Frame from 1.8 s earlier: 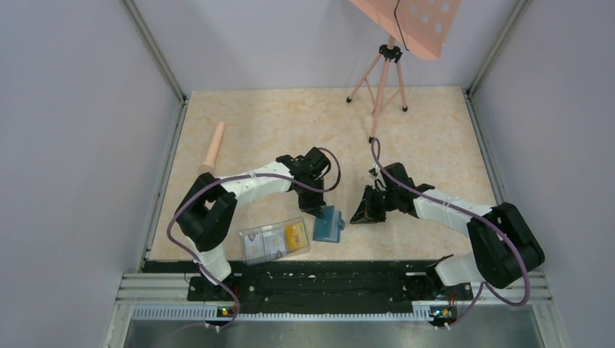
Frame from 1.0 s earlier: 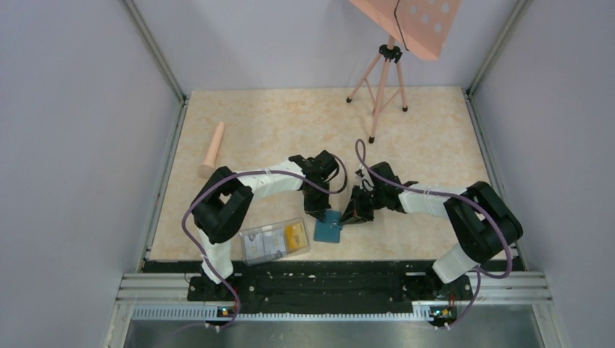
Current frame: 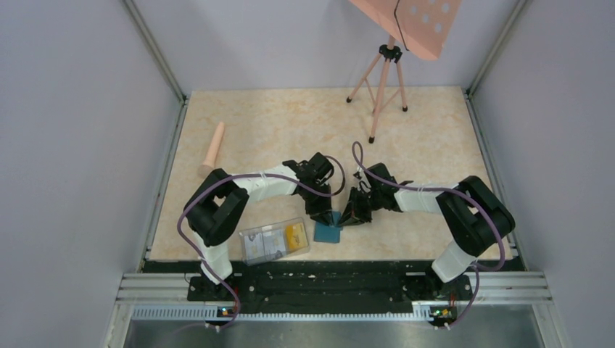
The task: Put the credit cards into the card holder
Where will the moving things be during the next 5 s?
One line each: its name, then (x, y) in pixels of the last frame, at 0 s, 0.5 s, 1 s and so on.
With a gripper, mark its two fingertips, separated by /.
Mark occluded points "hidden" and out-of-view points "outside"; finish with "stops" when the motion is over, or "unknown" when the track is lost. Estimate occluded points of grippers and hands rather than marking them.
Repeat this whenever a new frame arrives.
robot's left gripper: (329, 224)/(333, 223) (331, 224)/(334, 223) (332, 223)/(332, 223) (327, 220)/(327, 220) (327, 221)/(327, 221) (323, 221)/(323, 221) (321, 223)/(321, 223) stops
robot's right gripper: (338, 225)/(338, 225) (337, 225)/(338, 225) (337, 225)/(337, 225) (337, 225)/(337, 225) (329, 211)/(329, 211) (322, 218)/(323, 218) (323, 218)/(323, 218) (323, 218)/(323, 218) (323, 218)/(323, 218) (329, 221)/(329, 221) (326, 226)/(326, 226)

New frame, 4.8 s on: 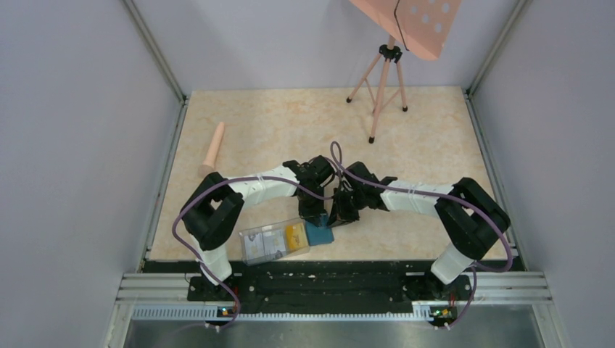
robot's right gripper: (327, 226)/(327, 226) (323, 227)/(324, 227) (325, 229)/(325, 229) (341, 231)/(341, 231) (337, 229)/(337, 229) (331, 229)/(331, 229) (327, 227)/(327, 227) stops

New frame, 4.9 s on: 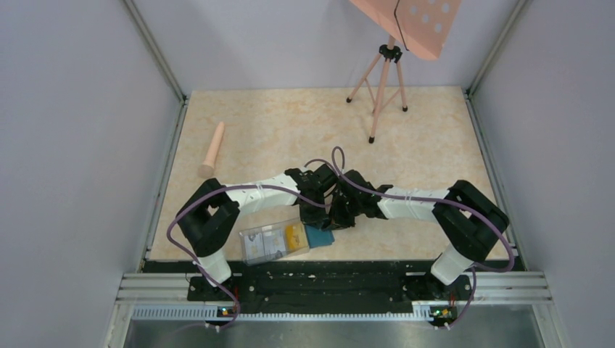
robot's right gripper: (323, 229)/(323, 229) (331, 230)/(331, 230) (331, 227)/(331, 227) (322, 215)/(322, 215) (322, 215)/(322, 215) (323, 216)/(323, 216) (326, 222)/(326, 222) (325, 228)/(325, 228) (326, 230)/(326, 230) stops

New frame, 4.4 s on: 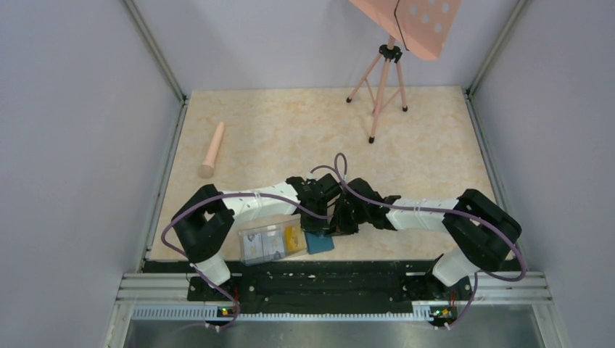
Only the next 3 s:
robot's left gripper: (319, 234)/(319, 234) (318, 235)/(318, 235) (318, 236)/(318, 236) (310, 208)/(336, 204) (254, 181)/(268, 164) (203, 180)/(225, 165) (202, 187)/(225, 176)
robot's right gripper: (325, 234)/(325, 234) (322, 233)/(323, 233) (323, 229)/(324, 229) (336, 196)/(354, 202) (373, 180)/(396, 190) (411, 178)/(438, 187) (419, 168)/(446, 176)

